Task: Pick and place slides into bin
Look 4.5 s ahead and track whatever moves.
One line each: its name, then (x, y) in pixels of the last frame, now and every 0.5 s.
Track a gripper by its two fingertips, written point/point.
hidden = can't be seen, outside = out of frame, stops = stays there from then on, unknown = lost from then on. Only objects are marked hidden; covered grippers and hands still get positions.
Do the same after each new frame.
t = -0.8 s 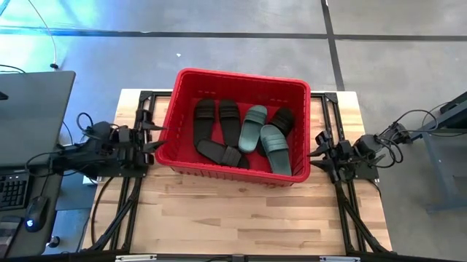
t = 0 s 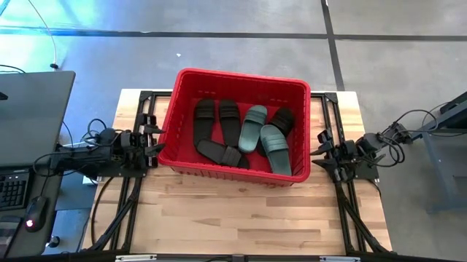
left gripper: (166, 144)/(166, 131) (171, 147)/(169, 134) (174, 146)/(175, 134) stops

